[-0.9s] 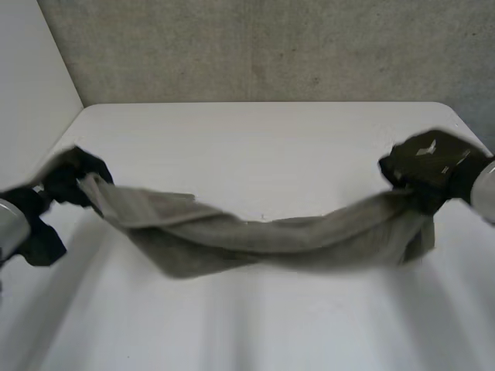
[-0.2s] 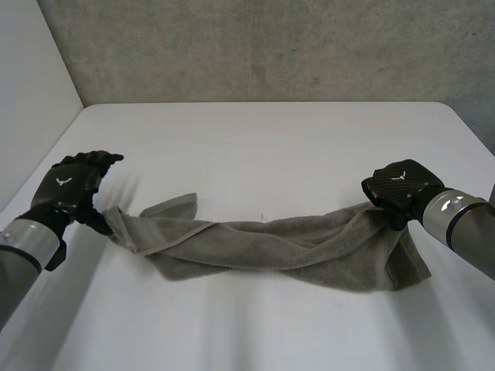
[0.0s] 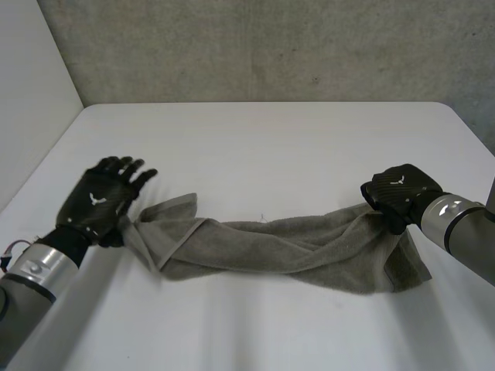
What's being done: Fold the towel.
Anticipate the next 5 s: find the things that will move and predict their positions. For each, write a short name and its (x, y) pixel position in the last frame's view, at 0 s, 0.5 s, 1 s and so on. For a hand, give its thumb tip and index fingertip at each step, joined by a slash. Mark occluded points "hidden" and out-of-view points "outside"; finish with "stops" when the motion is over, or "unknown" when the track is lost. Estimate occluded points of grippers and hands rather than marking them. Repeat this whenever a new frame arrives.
gray towel: (278, 247) (282, 249) (277, 248) (273, 164) (269, 80) (262, 110) (254, 169) (254, 177) (256, 177) (257, 176) (264, 205)
left robot hand: (124, 242)/(156, 172) (159, 261)/(194, 216) (179, 261)/(189, 249) outside outside (135, 134)/(142, 121) (136, 184)/(144, 145) (138, 213)/(157, 159) (141, 212)/(159, 170) (145, 202)/(153, 182) (99, 220)/(109, 209)
right robot hand: (391, 225)/(374, 206) (387, 233)/(370, 213) (391, 236)/(372, 216) outside outside (366, 176)/(353, 148) (372, 209)/(359, 187) (374, 227)/(359, 206) (375, 225)/(361, 204) (378, 216)/(365, 196) (421, 241)/(403, 223)

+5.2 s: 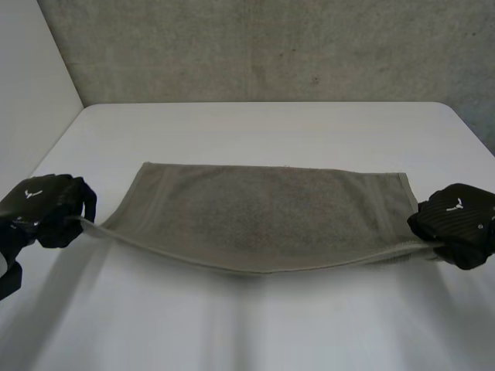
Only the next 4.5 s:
gray towel: (267, 216) (275, 199) (280, 206) (280, 206) (282, 203) (309, 212) (267, 208) (259, 210) (275, 213) (294, 226)
left robot hand: (80, 227)/(92, 220) (128, 169)/(137, 155) (134, 177)/(142, 115) (135, 209)/(139, 138) (135, 201)/(133, 124) (132, 200)/(128, 124) (148, 202)/(148, 125) (175, 205)/(180, 125) (176, 217)/(182, 138) (167, 165)/(172, 75)
right robot hand: (438, 250)/(418, 234) (411, 172)/(399, 154) (419, 182)/(398, 129) (423, 246)/(399, 193) (436, 234)/(427, 211) (399, 139)/(384, 116) (269, 209)/(248, 178) (327, 260)/(306, 206) (357, 240)/(347, 216) (355, 213)/(339, 186)

